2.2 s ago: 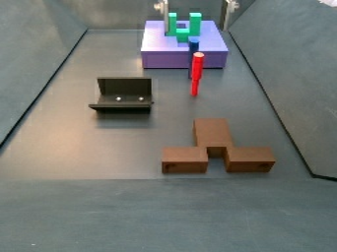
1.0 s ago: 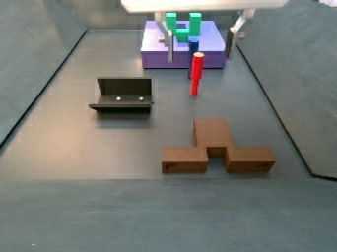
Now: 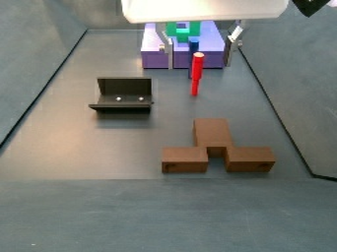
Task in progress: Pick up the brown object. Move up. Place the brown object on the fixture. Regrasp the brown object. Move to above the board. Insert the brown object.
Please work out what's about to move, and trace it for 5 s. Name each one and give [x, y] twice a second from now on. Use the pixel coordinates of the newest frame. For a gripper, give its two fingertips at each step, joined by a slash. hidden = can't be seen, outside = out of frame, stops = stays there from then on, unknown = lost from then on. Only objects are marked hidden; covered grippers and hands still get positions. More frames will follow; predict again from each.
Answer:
gripper: [170, 65]/[222, 63] [171, 65]/[223, 64] [176, 69]/[227, 67] [179, 72]/[230, 69] [181, 74]/[231, 71] [182, 79]/[232, 76] [183, 83]/[232, 81] [182, 95]/[229, 93] [183, 116]/[227, 116] [183, 118]/[227, 117] [185, 123]/[229, 123]

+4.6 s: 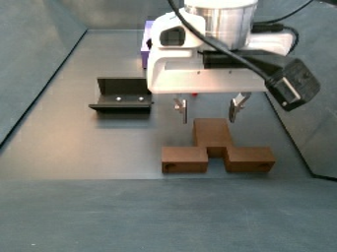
brown T-shaped block: [216, 148] [216, 148] [216, 148] [218, 149] [218, 150] [217, 148] [217, 144] [210, 125] [193, 102] [166, 66] [149, 58]
gripper: [184, 119]/[228, 119] [186, 124]/[229, 124] [187, 131]/[229, 131] [199, 131]/[218, 131] [200, 132]/[219, 132] [198, 131]/[218, 131] [200, 129]/[219, 129] [202, 110]/[222, 110] [181, 87]/[202, 88] [156, 47]/[177, 47] [142, 36]/[162, 38]

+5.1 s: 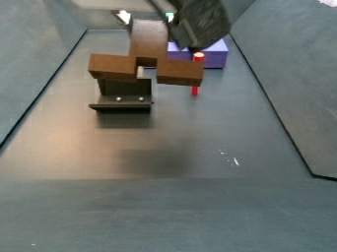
brown T-shaped block: [146, 57] [137, 67] [125, 74] [113, 80] [111, 86] [116, 88] [118, 87] stops
gripper: [139, 36]/[159, 37] [127, 44]/[147, 47] [120, 45]/[138, 48] [107, 57]/[125, 60] [105, 60]/[122, 64] [111, 64]/[128, 67] [100, 62]/[138, 68] [92, 44]/[132, 51] [90, 49]/[131, 52] [92, 49]/[131, 53] [95, 48]/[134, 50]

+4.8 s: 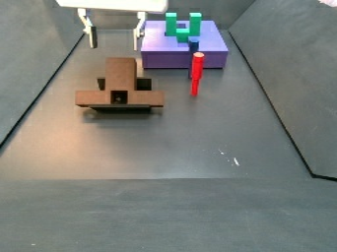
gripper: [94, 46]/[133, 50] [92, 49]/[133, 50] [90, 57]/[130, 57] [98, 64]/[137, 65] [102, 70]/[140, 71] [104, 72]/[141, 73] [114, 72]/[131, 73] [115, 72]/[132, 73] [113, 72]/[130, 72] [114, 71]/[131, 71] outside

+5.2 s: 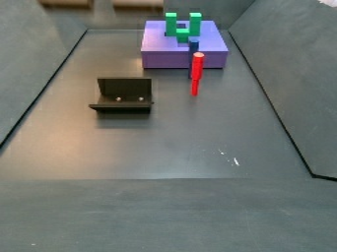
brown T-shaped block: hidden hidden hidden hidden hidden hidden [189, 0] [183, 2] [184, 3] [182, 7] [184, 8]

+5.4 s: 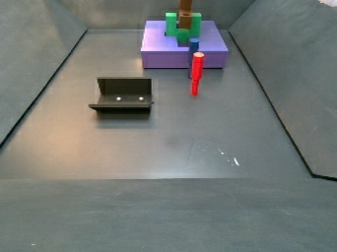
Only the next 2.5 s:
brown T-shaped block: [185, 9] [185, 18] [183, 22] [184, 24] [184, 26] [183, 30]
gripper: outside outside/[184, 2] [181, 1]/[181, 5] [180, 5]/[180, 9] [182, 8]/[183, 12] [181, 13]/[181, 17]

